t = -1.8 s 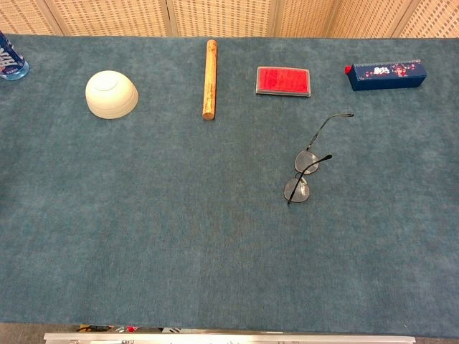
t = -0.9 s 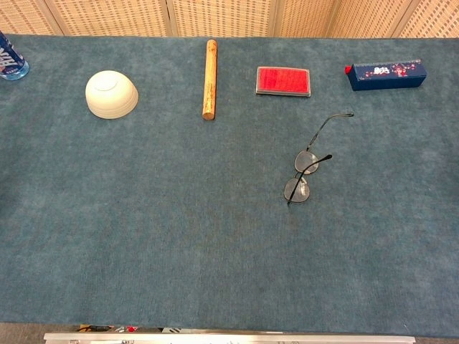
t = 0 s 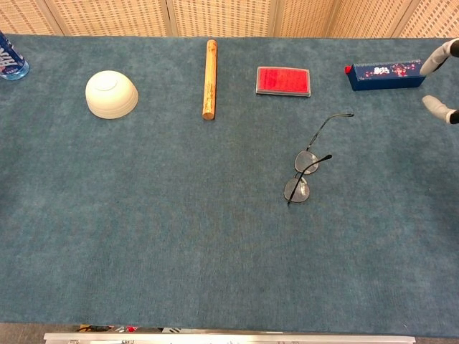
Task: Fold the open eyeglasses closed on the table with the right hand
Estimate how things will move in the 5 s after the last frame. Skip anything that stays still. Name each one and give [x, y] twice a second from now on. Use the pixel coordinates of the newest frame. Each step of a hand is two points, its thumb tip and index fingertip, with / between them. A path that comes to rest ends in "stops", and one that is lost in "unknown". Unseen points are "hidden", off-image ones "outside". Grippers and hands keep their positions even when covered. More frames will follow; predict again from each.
right robot hand: [424, 99]/[422, 73] [395, 92]/[393, 67] [369, 91]/[367, 69] [348, 101]/[345, 75] [337, 109]/[334, 78] [332, 117]/[328, 82] [329, 120]/[325, 85] [327, 116]/[324, 80] [317, 122]/[313, 88] [309, 133]/[305, 101] [309, 139]/[304, 107]

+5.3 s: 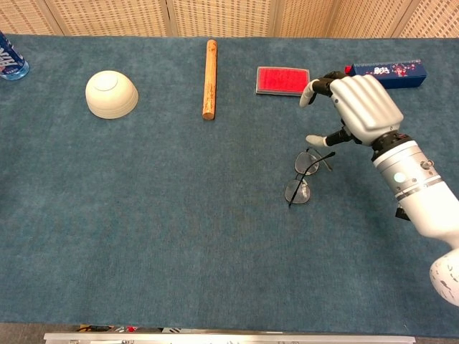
right robot hand: [307, 138]/[302, 105] [303, 130]/[297, 93] [303, 148]/[293, 111] [308, 150]/[296, 116] [307, 148]/[294, 117] [315, 150]/[303, 120] [312, 158]/[300, 128] [314, 164]/[302, 134] [315, 165]/[303, 136] [314, 162]/[302, 132] [319, 149]/[309, 118]

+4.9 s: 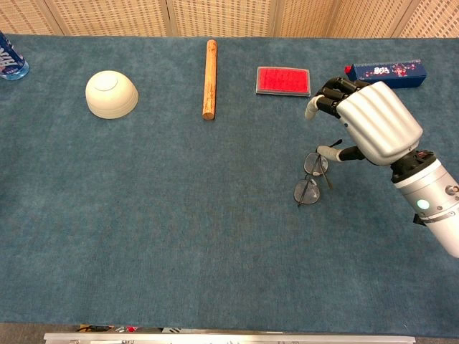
black wire-frame eyeglasses: [314, 175] [314, 175] [315, 176] [316, 176] [316, 176] [321, 174] [323, 174] stops
right robot hand: [318, 149]/[308, 118] [322, 149]/[313, 119] [325, 152]/[316, 125] [322, 155]/[313, 128] [313, 160]/[302, 130] [313, 168]/[302, 140] [311, 169]/[299, 142] [318, 163]/[308, 135] [319, 165]/[309, 138] [327, 159]/[317, 130] [374, 135]/[366, 98]

